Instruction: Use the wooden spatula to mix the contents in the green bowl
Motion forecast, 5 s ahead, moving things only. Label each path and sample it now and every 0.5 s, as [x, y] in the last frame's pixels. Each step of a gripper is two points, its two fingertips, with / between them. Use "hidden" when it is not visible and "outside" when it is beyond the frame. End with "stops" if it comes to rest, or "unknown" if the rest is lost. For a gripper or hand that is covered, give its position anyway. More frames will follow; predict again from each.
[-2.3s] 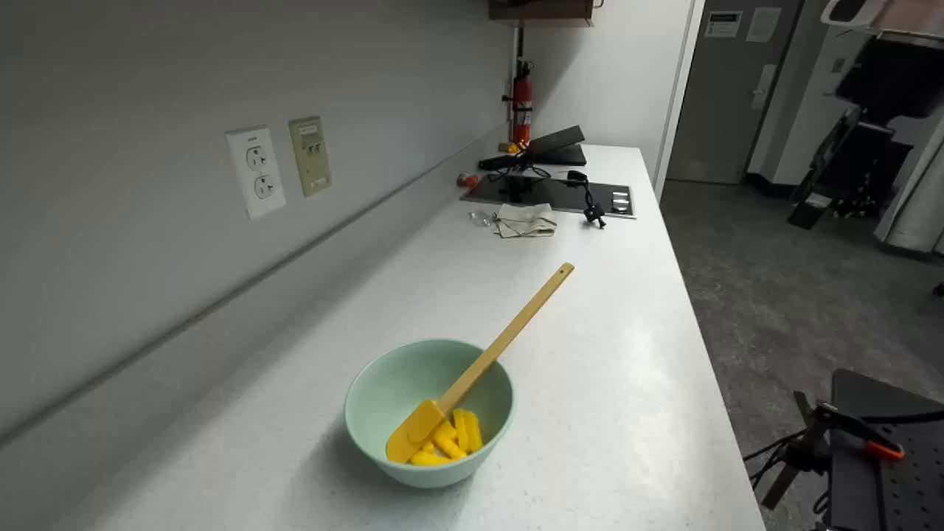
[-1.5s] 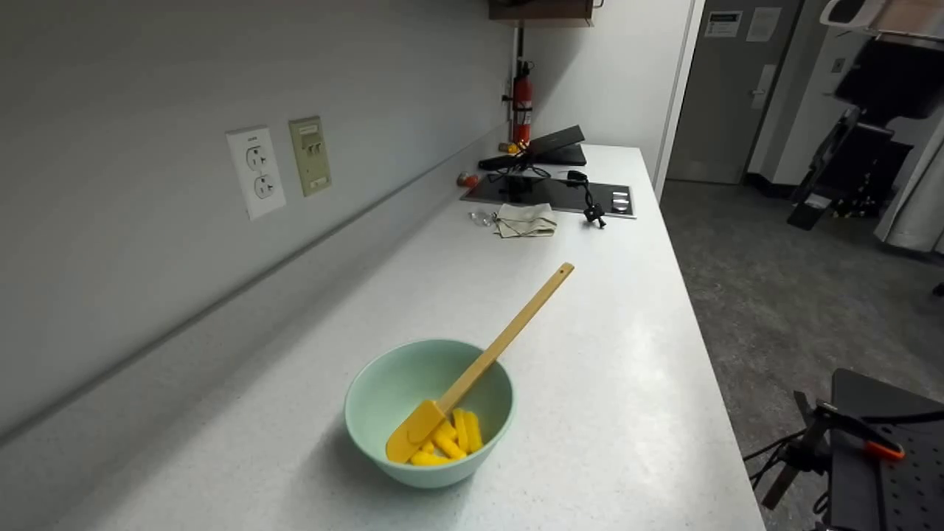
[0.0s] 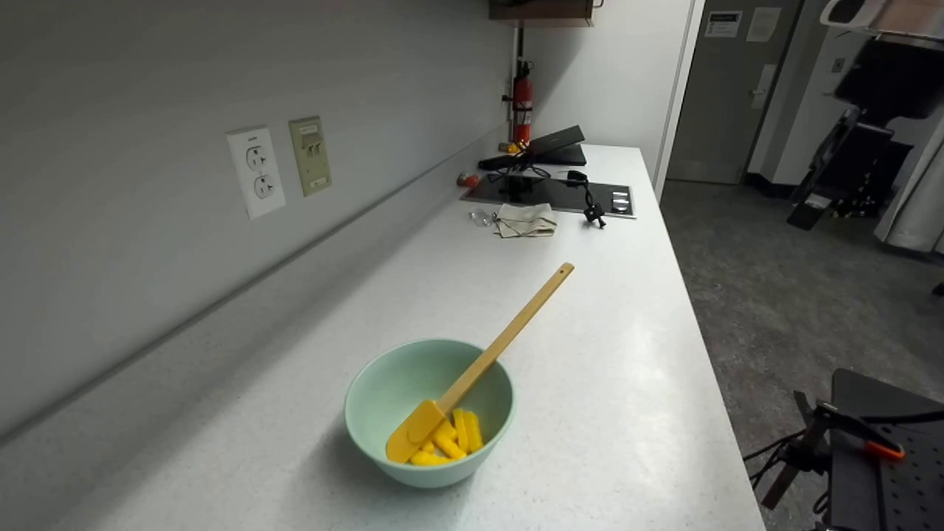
gripper: [801, 202]/[798, 224] [800, 204]/[797, 226] [797, 210]/[794, 233] [789, 216]/[789, 241] [721, 224]/[727, 252] [684, 226]/[692, 255] [682, 228]/[690, 260] [648, 221]/[659, 255] [615, 217]/[638, 254] [595, 243]/[630, 287] [581, 246]/[615, 292]

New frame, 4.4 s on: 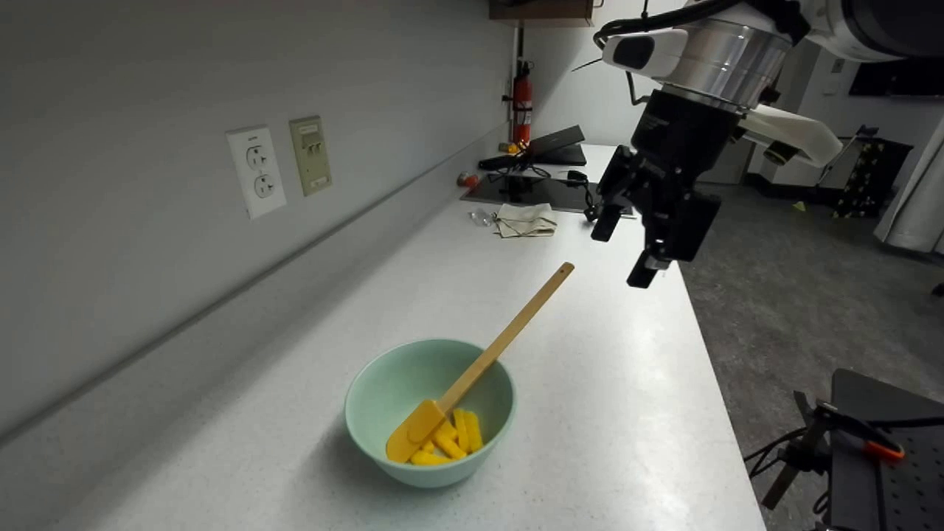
wooden spatula with yellow head: [475, 369] [475, 369] [475, 369] [475, 369] [475, 369] [475, 369] [475, 369] [475, 369] [473, 369] [455, 365] [457, 365]
gripper: [601, 239]/[635, 282] [582, 246]/[616, 292] [556, 239]/[588, 287] [520, 262]/[561, 312] [520, 254]/[573, 297] [530, 265]/[585, 306] [526, 279]/[579, 320] [529, 285]/[571, 318] [540, 301]/[552, 310] [529, 296]/[538, 304] [520, 283]/[531, 290]

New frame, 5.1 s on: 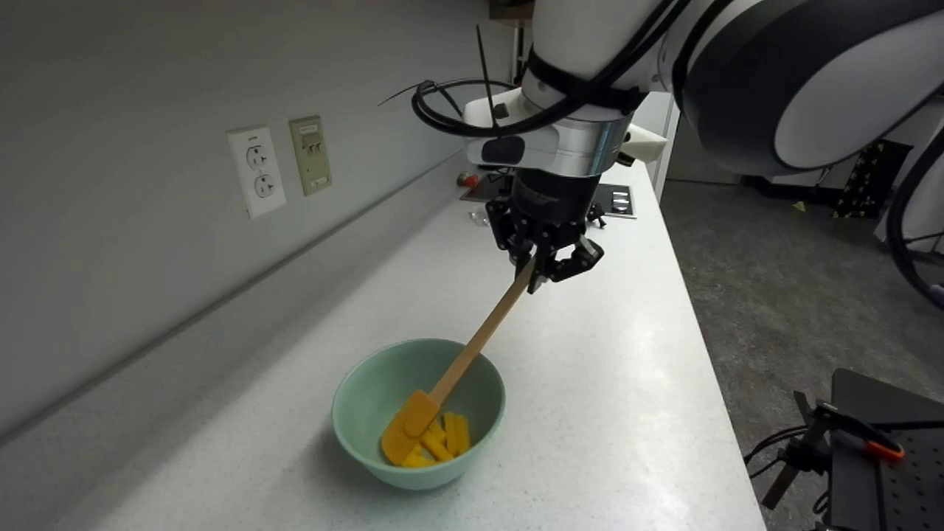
wooden spatula with yellow head: [459, 366] [448, 340] [427, 323] [429, 324] [448, 336] [456, 329] [463, 333] [468, 367] [466, 393] [462, 371] [458, 356]
green bowl: [417, 413] [417, 413] [410, 412] [406, 412] [406, 412] [407, 412] [409, 413] [409, 427] [407, 451] stops
yellow toy fries: [434, 438] [435, 433] [426, 429] [422, 427] [423, 426] [423, 426] [417, 432] [409, 455] [413, 485] [415, 487] [418, 479]
gripper: [521, 279]/[531, 286] [503, 253]/[513, 260] [466, 225]/[476, 232] [488, 250]/[499, 257] [489, 251]/[500, 257] [486, 230]/[497, 235] [488, 228]/[499, 233] [496, 274]/[508, 279] [501, 288]/[513, 294] [496, 253]/[509, 259] [492, 249]/[504, 254]

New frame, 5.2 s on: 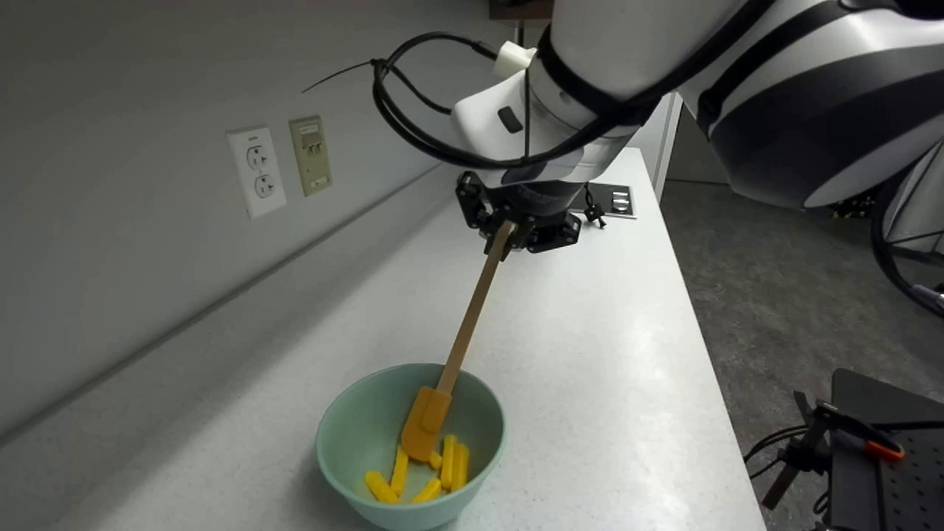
wooden spatula with yellow head: [457, 353] [448, 350] [439, 346] [431, 345] [436, 361] [441, 378] [443, 383] [445, 386] [447, 387] [453, 365] [459, 375]
yellow toy fries: [419, 473] [414, 478] [409, 482] [404, 485] [406, 487] [407, 488] [407, 489] [407, 490] [407, 491] stops
gripper: [487, 247]/[499, 252] [481, 269]/[493, 275] [478, 267]/[489, 273] [480, 242]/[491, 248] [484, 267]/[496, 273] [494, 270]/[506, 276] [495, 247]/[507, 253] [502, 255]/[514, 261] [503, 273]/[515, 279] [504, 251]/[516, 257] [510, 264]/[522, 270]

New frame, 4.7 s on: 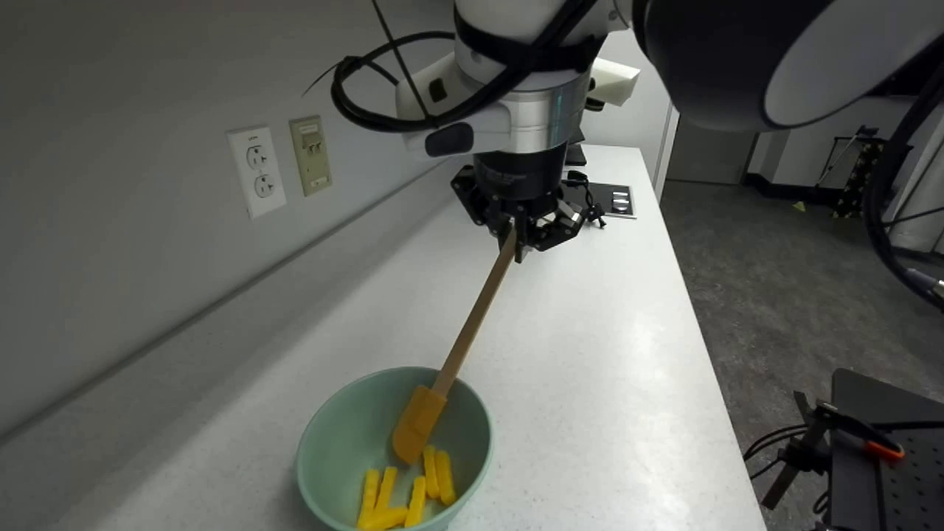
wooden spatula with yellow head: [457, 351] [460, 395] [442, 391] [433, 386] [432, 396] [432, 432] stops
green bowl: [395, 453] [402, 465] [386, 475] [379, 479] stops
yellow toy fries: [407, 491] [408, 504] [397, 511] [392, 513] stops
gripper: [506, 247]/[518, 252] [510, 282]/[523, 287] [500, 283]/[512, 288] [497, 278]/[509, 284] [497, 277]/[509, 283] [509, 329]/[521, 336] [508, 332]/[519, 339] [502, 318]/[525, 334] [491, 277]/[546, 314] [520, 275]/[574, 312] [544, 264]/[587, 298]

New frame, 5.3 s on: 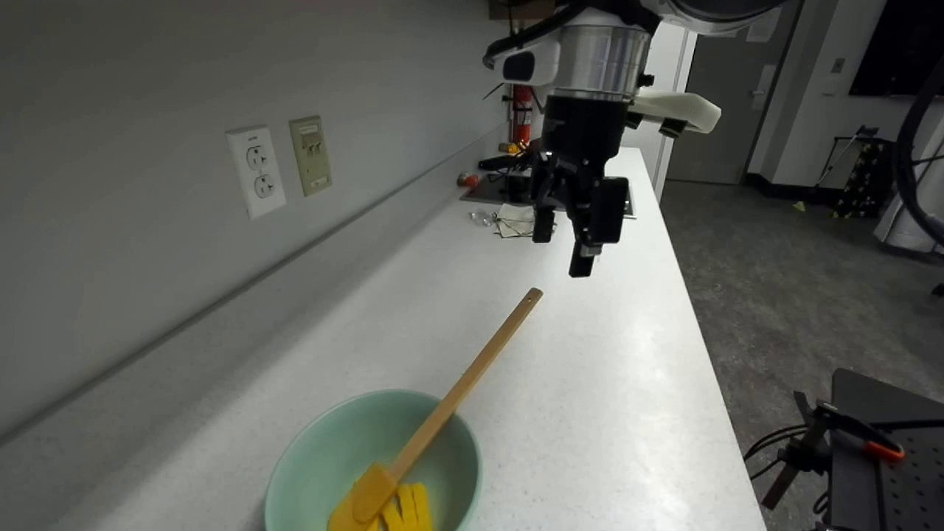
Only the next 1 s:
gripper: [543, 242]/[578, 274] [543, 191]/[564, 219] [529, 158]/[545, 174]

